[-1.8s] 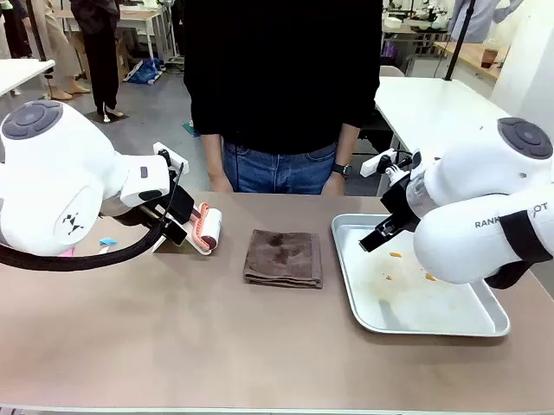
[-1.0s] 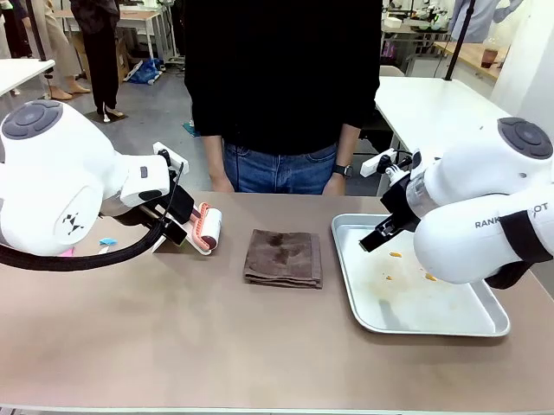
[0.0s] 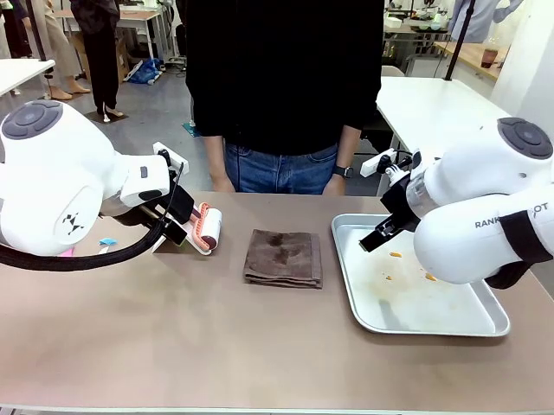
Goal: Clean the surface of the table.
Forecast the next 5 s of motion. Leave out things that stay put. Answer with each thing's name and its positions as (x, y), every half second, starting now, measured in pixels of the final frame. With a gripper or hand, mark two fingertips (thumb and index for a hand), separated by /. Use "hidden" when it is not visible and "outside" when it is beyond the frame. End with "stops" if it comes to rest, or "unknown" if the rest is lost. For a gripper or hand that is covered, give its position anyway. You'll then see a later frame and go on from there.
robot's left gripper: (180, 244)/(150, 224) (186, 244)/(156, 225) (196, 227)/(167, 210) (162, 165)/(148, 172) (50, 128)/(58, 158) (19, 140)/(30, 175) outside/(6, 184) outside/(1, 194) (1, 162)/(1, 198) outside/(1, 197) (3, 121)/(7, 162)
robot's right gripper: (390, 226)/(362, 245) (386, 227)/(358, 246) (369, 220)/(342, 232) (407, 184)/(383, 175) (519, 132)/(519, 92) outside outside outside outside outside (522, 213)/(516, 185)

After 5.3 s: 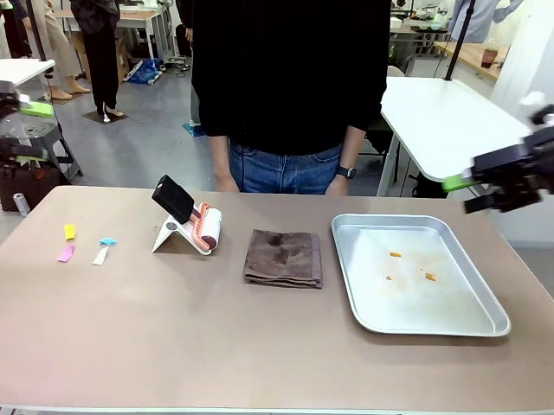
hand on the left: (238, 198)/(230, 207) (239, 199)/(231, 207) (240, 198)/(232, 207) (244, 197)/(236, 206) (252, 197)/(244, 206) (241, 196)/(233, 205) (238, 197)/(230, 206) stops
robot's left gripper: (59, 117)/(51, 154) (161, 158)/(136, 178) (160, 166)/(129, 183) (158, 176)/(127, 195) (160, 176)/(131, 195) (168, 175)/(138, 195) (180, 181)/(148, 199) (178, 191)/(144, 205) (187, 192)/(152, 206) stops
robot's right gripper: (456, 210)/(437, 187) (365, 211)/(335, 205) (344, 219)/(312, 215) (338, 218)/(306, 213) (338, 219)/(306, 214) (341, 226)/(306, 224) (331, 236)/(293, 236) (321, 253)/(283, 253) (329, 255)/(292, 251) (325, 258)/(287, 255) (324, 260)/(287, 257)

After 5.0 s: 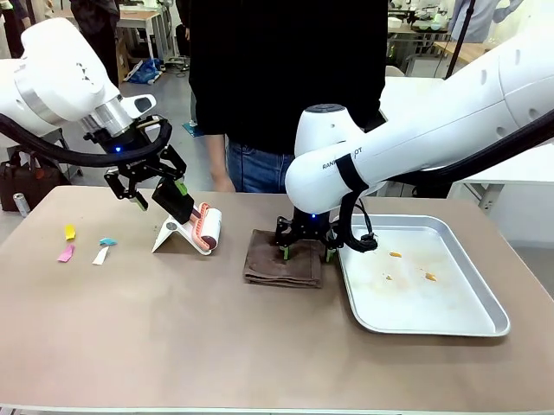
pink lint roller with black handle: (190, 215) (190, 215) (190, 215) (190, 215) (190, 215) (190, 210) (188, 197) (186, 184) (153, 163) (99, 136) (62, 139)
brown cloth: (283, 259) (283, 259) (283, 259) (283, 259) (284, 258) (285, 254) (284, 247) (283, 240) (330, 237) (408, 238) (459, 223)
robot's left gripper: (185, 196)/(149, 209) (180, 186)/(148, 205) (181, 193)/(150, 212) (179, 197)/(160, 210) (174, 202)/(166, 207) (176, 199)/(169, 204) (175, 195)/(168, 200) (173, 166)/(165, 171) (134, 157)/(129, 164) (59, 120)/(60, 132) (21, 138)/(23, 150)
robot's right gripper: (324, 260)/(287, 257) (324, 260)/(287, 257) (324, 260)/(287, 257) (317, 261)/(291, 259) (305, 259)/(293, 258) (301, 258)/(296, 257) (301, 257)/(296, 257) (291, 225)/(287, 223) (286, 212)/(283, 210) (424, 225)/(424, 221) (489, 197)/(491, 191)

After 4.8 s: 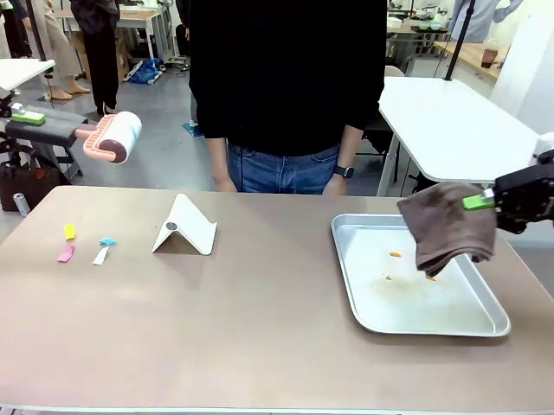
pink lint roller with black handle: (78, 133) (39, 149) (16, 158) (16, 159) (16, 159) (16, 159) (16, 159) (16, 159) (17, 177) (9, 215) (5, 229)
brown cloth: (448, 226) (474, 219) (489, 215) stops
hand on the left: (235, 199)/(228, 207) (235, 199)/(227, 207) (234, 199)/(227, 207) (234, 199)/(226, 207) (208, 192)/(196, 203) (145, 175)/(123, 193) (137, 177)/(112, 201) stops
robot's left gripper: (38, 125)/(40, 137) outside outside outside outside outside outside outside outside outside outside
robot's right gripper: (466, 207)/(468, 202) (508, 194)/(511, 188) (503, 202)/(506, 197) stops

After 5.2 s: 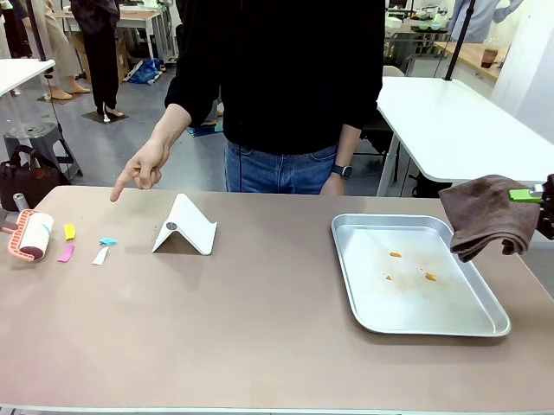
pink lint roller with black handle: (4, 228) (13, 228) (22, 228) (38, 224) (64, 223) (84, 220) (79, 210) (28, 189) (5, 215) (2, 223) (7, 233)
yellow paper scrap: (69, 232) (71, 232) (72, 232) hidden hidden (119, 213) hidden (74, 183) (27, 208) (21, 216) (57, 229)
pink paper scrap: (66, 253) (66, 253) (66, 253) (66, 253) (92, 236) (126, 234) (124, 232) (74, 208) (23, 231) (17, 237) (52, 250)
hand on the left: (138, 179)/(113, 201) (137, 180)/(113, 203) (136, 181)/(113, 204) (156, 176)/(141, 194) (212, 192)/(204, 200) (209, 196)/(202, 205) (214, 196)/(207, 205) (223, 197)/(215, 206) (236, 198)/(228, 207) stops
hand on the right: (320, 201)/(327, 209) (318, 201)/(325, 209) (316, 201)/(323, 209) (311, 200)/(318, 208) (306, 199)/(313, 208) (310, 201)/(317, 209) (312, 201)/(319, 209) (314, 201)/(321, 209) (326, 201)/(333, 209) stops
robot's left gripper: outside outside outside (10, 215)/(4, 222) (40, 218)/(34, 225) (61, 217)/(56, 223) (64, 208)/(59, 214) outside outside outside outside

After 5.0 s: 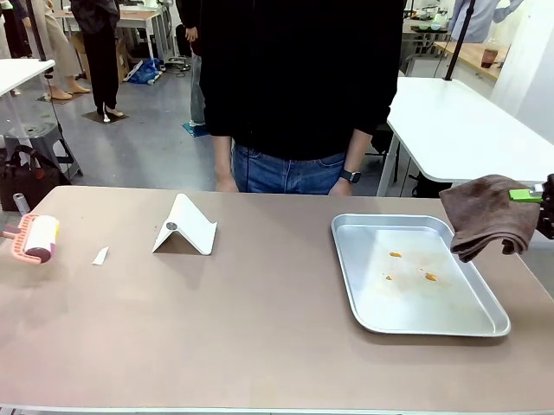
pink lint roller with black handle: (7, 233) (29, 247) (40, 247) (49, 245) (64, 233) (78, 221) (47, 200) (4, 176) (3, 182) (16, 200) (30, 216)
yellow paper scrap: (57, 229) (80, 248) (89, 248) (99, 252) hidden hidden hidden (16, 172) (9, 177) hidden hidden
pink paper scrap: (52, 250) (74, 267) (86, 274) (87, 277) (95, 256) (103, 236) (65, 212) (16, 187) (7, 192) (29, 211) (50, 227)
blue paper scrap: hidden hidden hidden hidden hidden (127, 238) (93, 216) (49, 188) (40, 194) (59, 214) (77, 232)
white paper scrap: (101, 256) (101, 256) (101, 256) (101, 256) hidden hidden hidden (110, 227) stops
robot's left gripper: outside outside (6, 239)/(2, 247) (22, 236)/(17, 243) (52, 228)/(47, 236) (59, 215)/(54, 223) (6, 171)/(4, 180) outside outside outside (3, 216)/outside

